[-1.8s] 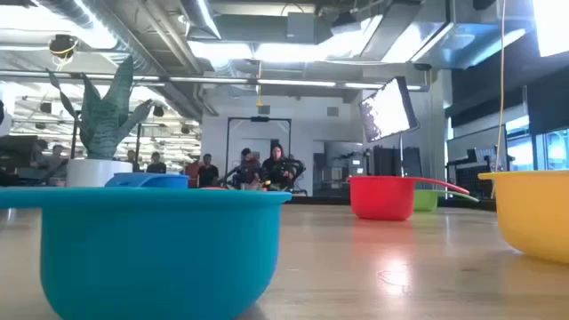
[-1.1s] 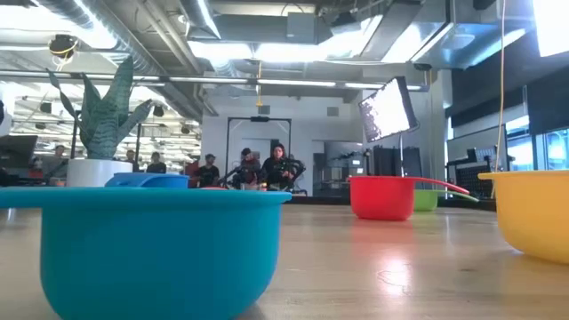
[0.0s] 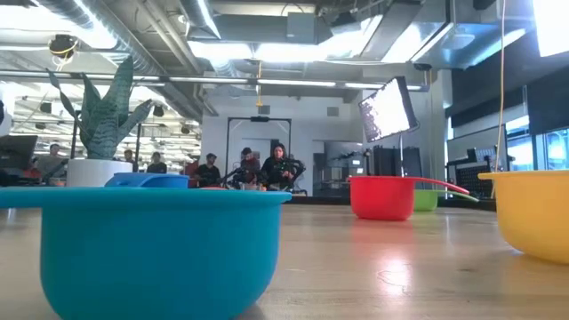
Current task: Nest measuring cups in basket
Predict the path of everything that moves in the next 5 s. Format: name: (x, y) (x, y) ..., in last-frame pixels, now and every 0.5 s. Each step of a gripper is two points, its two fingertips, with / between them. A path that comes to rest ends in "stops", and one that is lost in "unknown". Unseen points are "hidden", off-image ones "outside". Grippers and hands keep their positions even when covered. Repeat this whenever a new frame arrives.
blue measuring cup: (147, 191) (147, 191) (147, 191) (147, 191) (147, 191) (147, 191) (147, 191) (148, 191) (149, 191) (178, 166) (254, 116)
robot's left gripper: outside outside outside outside (152, 34)/(148, 26) (125, 47)/(119, 40) (134, 89)/(123, 87) (132, 139)/(116, 139) (125, 182)/(109, 186) (133, 191)/(131, 192) (246, 110)/(246, 110)
robot's right gripper: outside outside outside outside outside outside outside/(403, 0) outside outside outside outside

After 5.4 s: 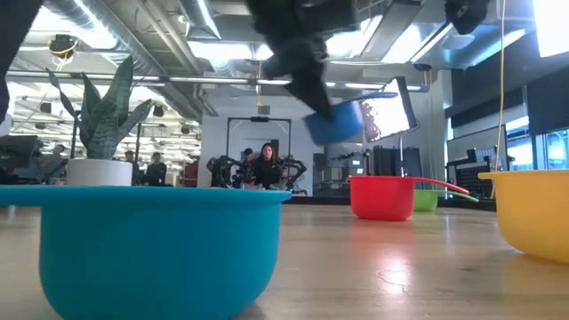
blue measuring cup: (337, 121) (373, 137) (376, 154) (376, 174) (375, 189) (375, 189) (374, 189) (364, 188) (336, 188) (309, 186) (296, 186)
red measuring cup: (385, 196) (385, 196) (385, 196) (379, 196) (374, 196) (374, 196) (373, 196) (363, 195) (335, 194) (308, 194) (296, 194)
robot's left gripper: (335, 120)/(335, 120) (375, 132)/(375, 132) (379, 150)/(379, 150) (369, 158)/(370, 158) (366, 165)/(367, 166) (374, 162)/(377, 164) (371, 172)/(374, 174) (369, 200)/(372, 204) (327, 208)/(326, 210) (292, 198)/(292, 198) (274, 219)/(273, 220)
robot's right gripper: outside outside outside/(467, 1) outside/(471, 4) outside/(472, 4) outside/(474, 3) outside/(475, 13) (492, 0)/(478, 19) (492, 0)/(478, 18) outside/(482, 20) outside

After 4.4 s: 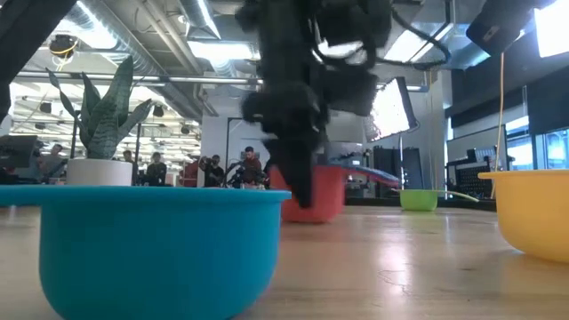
blue measuring cup: (311, 186) (299, 186) (287, 186) (278, 187) stops
red measuring cup: (310, 194) (298, 194) (286, 194) (277, 194) stops
yellow measuring cup: (553, 214) (553, 214) (553, 214) (553, 214) (553, 214) (553, 214) (553, 214) (551, 214) (483, 160) (358, 86) (287, 97)
robot's left gripper: (306, 205)/(305, 205) (269, 216)/(268, 217) (280, 194)/(275, 198) (276, 142)/(272, 144) outside outside outside outside outside outside outside
robot's right gripper: (495, 1)/(480, 20) outside/(492, 0) outside outside/(502, 9) (516, 16)/(496, 38) outside/(489, 28) (558, 115)/(529, 131) (566, 189)/(538, 193) (493, 194)/(492, 194) (313, 79)/(313, 79) (271, 99)/(271, 99)

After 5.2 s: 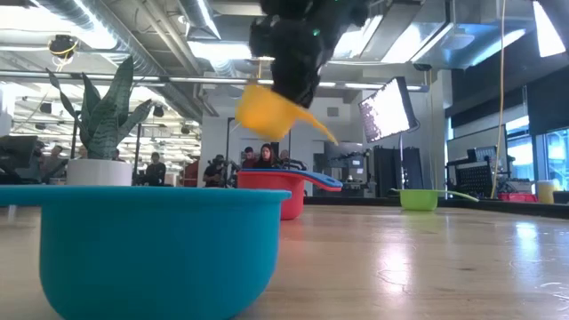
yellow measuring cup: (271, 113) (273, 145) (274, 161) (275, 176) stops
robot's left gripper: outside outside outside outside outside outside outside (134, 15)/(115, 0) (163, 133)/(145, 131) (220, 177)/(209, 178) (264, 183)/(256, 185)
robot's right gripper: (263, 125)/(263, 125) (268, 154)/(268, 154) (273, 155)/(275, 158) (290, 157)/(294, 161) (337, 163)/(339, 163) (338, 180)/(341, 182) (323, 168)/(325, 178) (352, 181)/(353, 182) (353, 180)/(353, 181) (338, 179)/(341, 180) (328, 176)/(332, 179)

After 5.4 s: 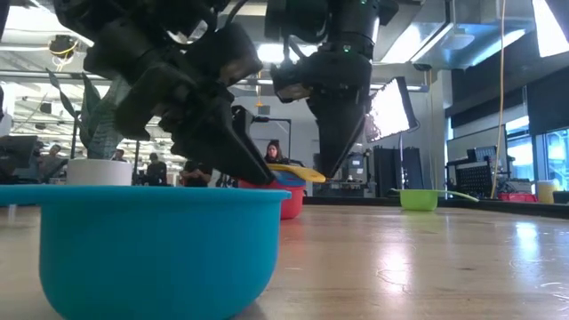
green measuring cup: (421, 199) (421, 199) (421, 199) (421, 199) (421, 199) (421, 199) (421, 199) (423, 199) (430, 198) (354, 115) (300, 83)
robot's left gripper: (271, 180)/(263, 183) (262, 183)/(253, 186) (267, 182)/(260, 185) (226, 113)/(209, 108) outside outside outside outside outside outside outside
robot's right gripper: (326, 175)/(329, 178) (326, 194)/(329, 193) (326, 191)/(328, 191) (364, 137)/(365, 133) (396, 154)/(397, 149) (419, 173)/(422, 169) (421, 191)/(424, 186) (421, 194)/(423, 192) (422, 194)/(422, 194) (351, 109)/(351, 109) (269, 45)/(269, 45)

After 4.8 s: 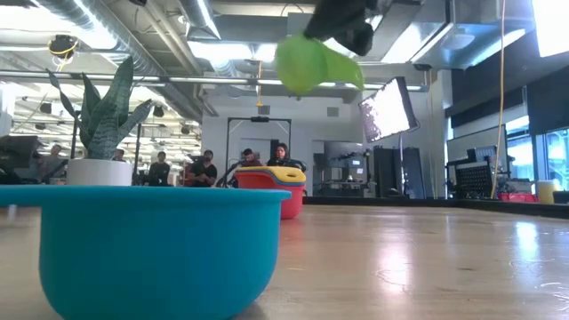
green measuring cup: (309, 66) (287, 108) (280, 135) (283, 154) (280, 176) stops
robot's left gripper: outside outside outside outside outside (154, 8)/outside (154, 23)/(138, 13) (154, 21)/(139, 11) (156, 22)/(141, 12) (164, 40)/(151, 31) (146, 49)/(131, 37)
robot's right gripper: (305, 38)/(305, 38) (273, 101)/(273, 101) (275, 114)/(275, 114) (273, 137)/(273, 137) (266, 130)/(274, 140) (324, 133)/(331, 139) (362, 182)/(366, 180) (350, 188)/(355, 185) (354, 188)/(359, 186) (334, 137)/(340, 137) (301, 18)/(299, 48)

